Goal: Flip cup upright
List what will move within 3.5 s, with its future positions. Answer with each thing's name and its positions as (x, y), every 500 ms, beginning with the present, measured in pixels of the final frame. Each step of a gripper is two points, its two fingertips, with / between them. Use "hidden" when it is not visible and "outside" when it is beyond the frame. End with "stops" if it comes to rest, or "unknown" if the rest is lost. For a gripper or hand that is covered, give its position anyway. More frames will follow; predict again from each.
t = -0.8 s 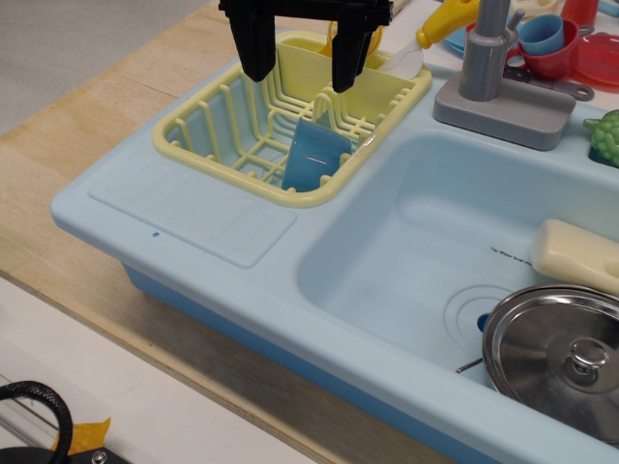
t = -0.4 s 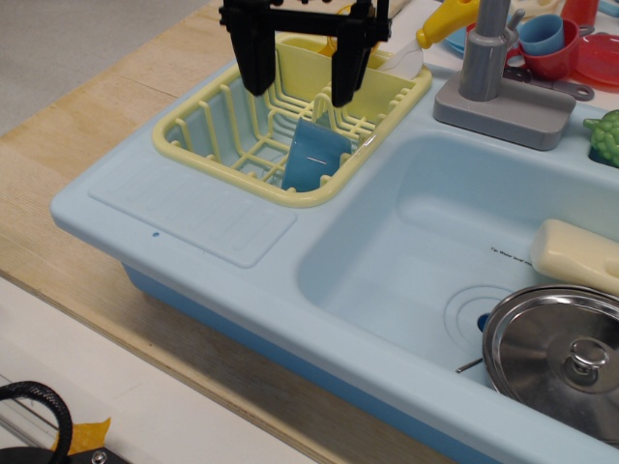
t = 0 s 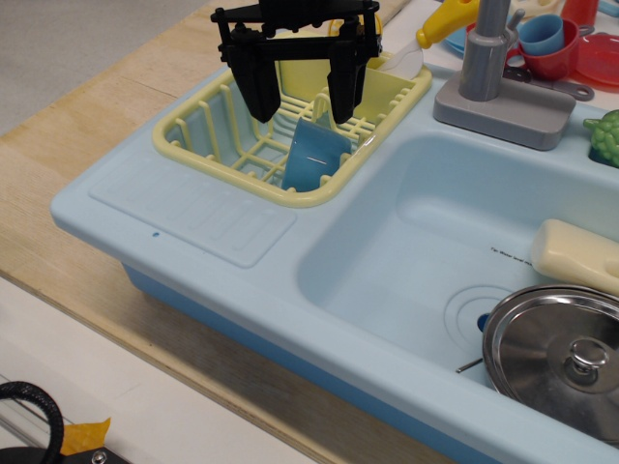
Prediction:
blue plastic cup: (314, 160) (314, 160) (314, 160) (297, 160) (289, 154) (293, 138) (291, 145) (290, 151)
black robot gripper: (264, 121)/(341, 122) (266, 143)/(338, 136) (274, 165)/(341, 154) (282, 159)/(325, 163) (299, 154)/(323, 161) (303, 139)/(329, 152) (291, 145)/(335, 159) (278, 152)/(340, 166)

